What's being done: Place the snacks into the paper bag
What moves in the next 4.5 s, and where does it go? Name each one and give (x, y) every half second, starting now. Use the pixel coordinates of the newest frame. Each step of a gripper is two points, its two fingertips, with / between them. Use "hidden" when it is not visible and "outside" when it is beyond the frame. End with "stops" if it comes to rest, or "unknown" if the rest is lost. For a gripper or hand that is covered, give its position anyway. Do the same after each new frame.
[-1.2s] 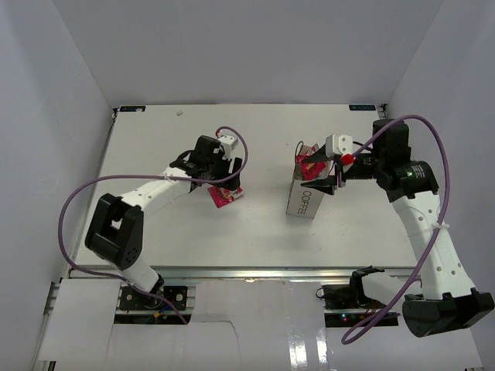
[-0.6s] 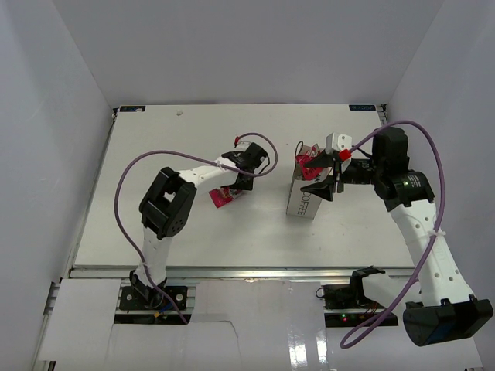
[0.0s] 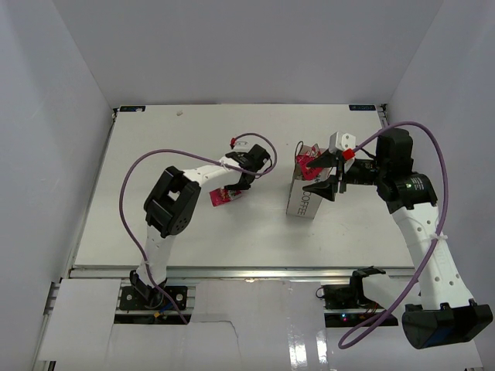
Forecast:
red snack packet: (226, 196) (234, 200) (249, 207) (267, 191) (293, 163) (310, 147) (309, 157) (308, 169) stops
robot's left gripper: (227, 187)/(236, 187) (233, 194)/(234, 194) (252, 199)/(252, 199) (264, 182)/(264, 182) (296, 134)/(296, 134) (310, 138)/(310, 138) (312, 148)/(312, 148) (310, 150)/(317, 153) (277, 132)/(295, 146) (219, 161)/(243, 170)
robot's right gripper: (302, 187)/(306, 165) (303, 187)/(306, 165) (299, 209)/(297, 181) (303, 180)/(307, 153) (328, 137)/(346, 114) (334, 136)/(356, 114) (333, 136)/(355, 115) (331, 140)/(353, 118) (339, 139)/(366, 126) (358, 145)/(388, 141)

